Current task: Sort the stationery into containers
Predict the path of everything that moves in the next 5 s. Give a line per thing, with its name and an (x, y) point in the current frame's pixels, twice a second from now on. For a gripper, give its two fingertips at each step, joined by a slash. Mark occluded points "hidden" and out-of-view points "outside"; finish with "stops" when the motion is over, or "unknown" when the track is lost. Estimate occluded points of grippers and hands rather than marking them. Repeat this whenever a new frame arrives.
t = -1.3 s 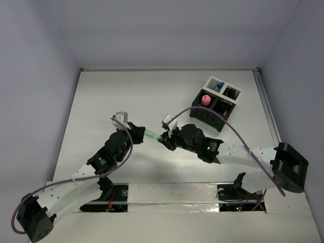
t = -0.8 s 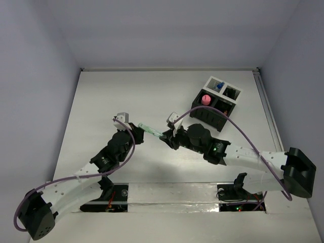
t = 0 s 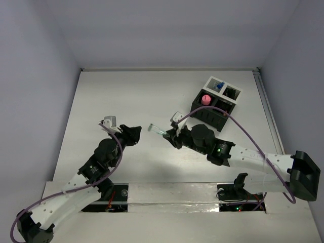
green highlighter: (151, 128) (152, 126) (154, 115) (155, 99) (153, 118) (151, 121) (154, 125) (156, 128) (155, 128) (154, 130) (154, 132)
clear highlighter cap: (160, 132) (161, 130) (161, 120) (163, 105) (160, 122) (159, 126) (162, 125) (160, 122) (157, 121) (156, 124) (154, 128)
robot's left gripper: (135, 127)/(140, 126) (138, 127)/(145, 126) (140, 124)/(146, 122) (145, 121)/(153, 124) (150, 120)/(159, 127) (155, 123)/(157, 124) (158, 127)/(160, 128) (160, 131)/(162, 133) (159, 132)/(161, 134) (158, 132)/(160, 133) (157, 134)/(159, 136)
robot's right gripper: (163, 134)/(165, 132) (164, 133)/(166, 131) (165, 126)/(168, 124) (167, 109)/(170, 108) (165, 127)/(167, 125) (164, 130)/(166, 129) (168, 124)/(170, 123) (163, 114)/(166, 113) (158, 112)/(161, 111) (155, 118)/(158, 117) (154, 125)/(156, 124)

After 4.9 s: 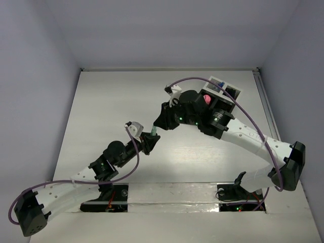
green highlighter: (154, 132) (154, 134) (162, 132) (177, 127) (182, 120) (185, 116) (183, 116) (181, 116) hidden (222, 111) (222, 111)
clear highlighter cap: (154, 128) (154, 131) (162, 130) (175, 124) hidden hidden hidden hidden hidden hidden hidden
robot's left gripper: (157, 134)/(159, 135) (157, 136)/(159, 137) (156, 132)/(160, 134) (146, 126)/(160, 136) (144, 126)/(159, 134) (137, 125)/(152, 132) (136, 125)/(151, 132) (134, 126)/(150, 131) (131, 126)/(146, 130) stops
robot's right gripper: (154, 124)/(156, 123) (153, 129)/(155, 128) (154, 120)/(156, 119) (200, 81)/(200, 81) (189, 108)/(190, 108) (170, 111)/(178, 105) (178, 117)/(184, 111) (170, 113)/(173, 111) (217, 80)/(222, 81) (224, 97)/(229, 98) (219, 95)/(236, 99)

